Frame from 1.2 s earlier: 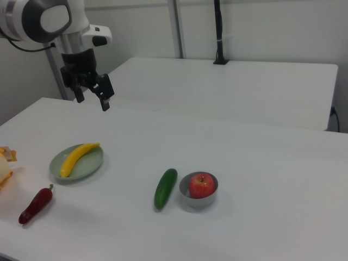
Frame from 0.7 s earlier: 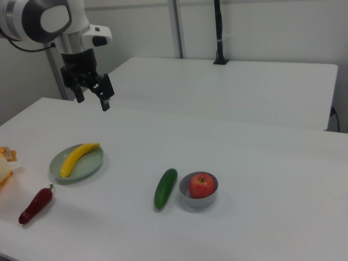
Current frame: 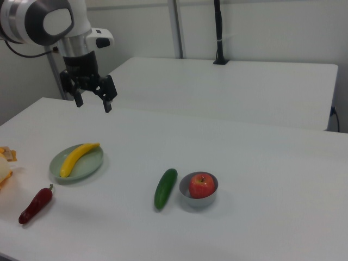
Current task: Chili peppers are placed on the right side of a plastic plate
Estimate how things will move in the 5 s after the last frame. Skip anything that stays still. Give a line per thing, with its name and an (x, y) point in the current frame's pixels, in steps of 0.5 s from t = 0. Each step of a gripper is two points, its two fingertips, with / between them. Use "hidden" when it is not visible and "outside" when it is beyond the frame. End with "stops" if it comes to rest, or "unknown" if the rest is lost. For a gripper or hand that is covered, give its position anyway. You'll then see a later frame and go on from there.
dark red chili pepper: (36, 205) (36, 205) (36, 205) (37, 205) (37, 206) (41, 203) (60, 177) (79, 152) (98, 152) (113, 161) (115, 166)
gripper: (108, 111)/(83, 107) (106, 123)/(77, 122) (66, 157)/(37, 157) (51, 189)/(22, 190) (54, 203)/(28, 204) (48, 207)/(37, 207) (47, 195)/(37, 195) (81, 146)/(72, 145) (115, 153)/(106, 151) (122, 164)/(113, 162) (124, 168)/(110, 166)

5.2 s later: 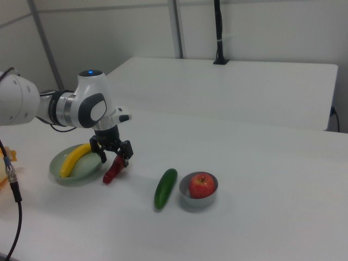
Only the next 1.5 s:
gripper: (127, 166)/(107, 163) (125, 133)/(104, 128) (113, 111)/(92, 105) (103, 107)/(81, 100)

